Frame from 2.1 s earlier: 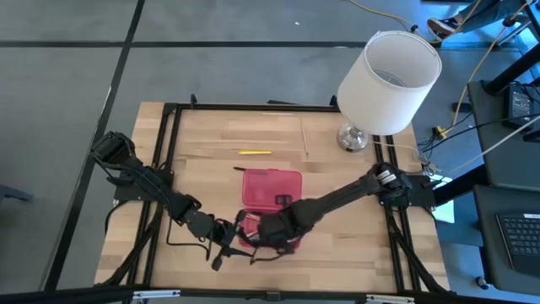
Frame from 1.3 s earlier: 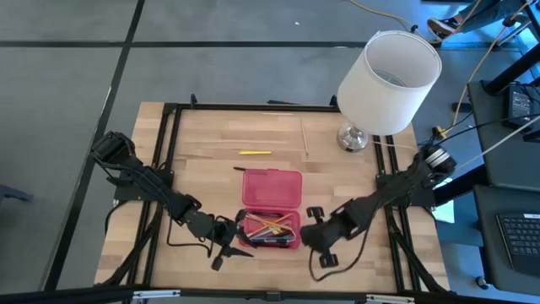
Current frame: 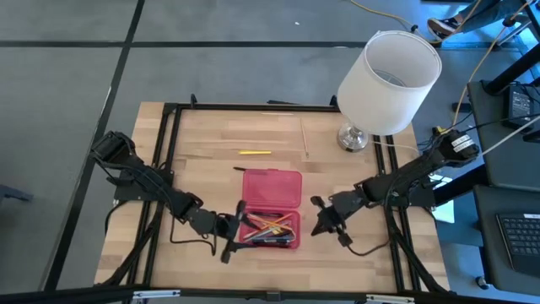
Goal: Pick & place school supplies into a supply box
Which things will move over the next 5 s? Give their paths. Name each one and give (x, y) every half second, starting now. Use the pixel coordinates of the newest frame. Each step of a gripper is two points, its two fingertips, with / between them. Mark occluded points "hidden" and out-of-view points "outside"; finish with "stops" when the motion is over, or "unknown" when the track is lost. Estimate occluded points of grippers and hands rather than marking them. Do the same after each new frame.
black pen: (251, 171) (251, 171) (251, 171) (251, 171) (251, 171) (251, 171) (251, 171) (251, 169) (239, 161) (244, 149) (256, 169)
robot's left gripper: (263, 232)/(259, 246) (263, 225)/(260, 240) (238, 174)/(242, 187) (231, 161)/(234, 172) (237, 161)/(239, 172) (236, 167)/(237, 175) (237, 169)/(237, 172) (236, 171)/(236, 172) (227, 165)/(227, 165) (227, 147)/(228, 148) (252, 176)/(252, 176)
robot's right gripper: (312, 236)/(312, 236) (321, 221)/(321, 220) (328, 210)/(327, 209) stops

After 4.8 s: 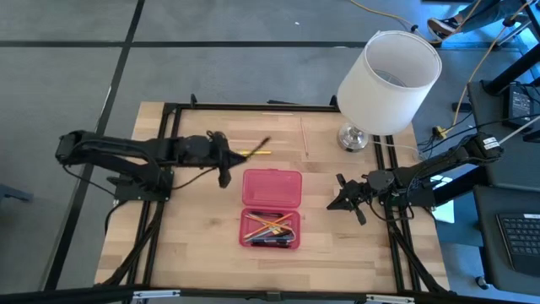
black pen: (255, 150) (258, 197) (260, 234) (263, 233) (267, 233) (269, 234) stops
robot's left gripper: (245, 158)/(246, 159) (254, 208)/(254, 209) (256, 222)/(255, 223) (256, 226)/(255, 227) (256, 225)/(256, 227) (261, 226)/(261, 229) (261, 226)/(261, 229) (260, 222)/(259, 225) (250, 205)/(249, 208) (250, 177)/(249, 180) (237, 166)/(237, 169)
robot's right gripper: (327, 208)/(327, 208) (327, 208)/(327, 208) (327, 208)/(327, 208) (327, 208)/(327, 208) (327, 208)/(327, 208) (327, 208)/(327, 208) (327, 208)/(327, 208) (327, 208)/(326, 208) (324, 201)/(324, 201) (323, 197)/(322, 191) (319, 181)/(320, 174)

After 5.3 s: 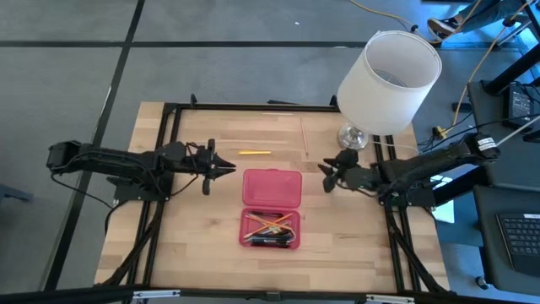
robot's right gripper: (318, 165)/(323, 160) (312, 157)/(319, 153) (310, 154)/(316, 152) (304, 154)/(310, 152) (307, 152)/(314, 150) (310, 153)/(313, 152) (311, 152)/(313, 152) (310, 154)/(311, 154) (312, 149)/(312, 149) (319, 152)/(319, 151) (313, 155)/(320, 151)

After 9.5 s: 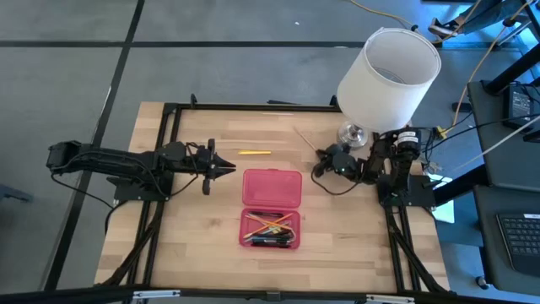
pale pink pencil: (308, 142) (307, 143) (306, 144) (295, 166) (284, 188) (274, 209) (271, 224) stops
robot's right gripper: (316, 153)/(316, 153) (314, 155)/(315, 154) (314, 153)/(315, 153) (316, 152)/(316, 151) (303, 166)/(303, 165) (287, 206)/(287, 204) (288, 224)/(288, 223) (286, 229)/(285, 227) (286, 230)/(285, 226) (295, 224)/(293, 218) (315, 208)/(314, 202)

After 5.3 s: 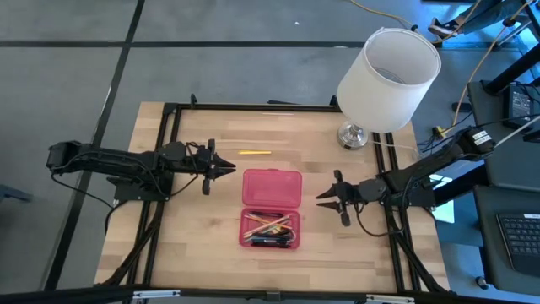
robot's left gripper: (236, 166)/(236, 169) (236, 166)/(236, 169) (236, 155)/(237, 162) (235, 151)/(237, 161) (227, 143)/(232, 151) (235, 147)/(239, 156) (240, 149)/(243, 158) (245, 147)/(248, 156) (248, 152)/(250, 160) stops

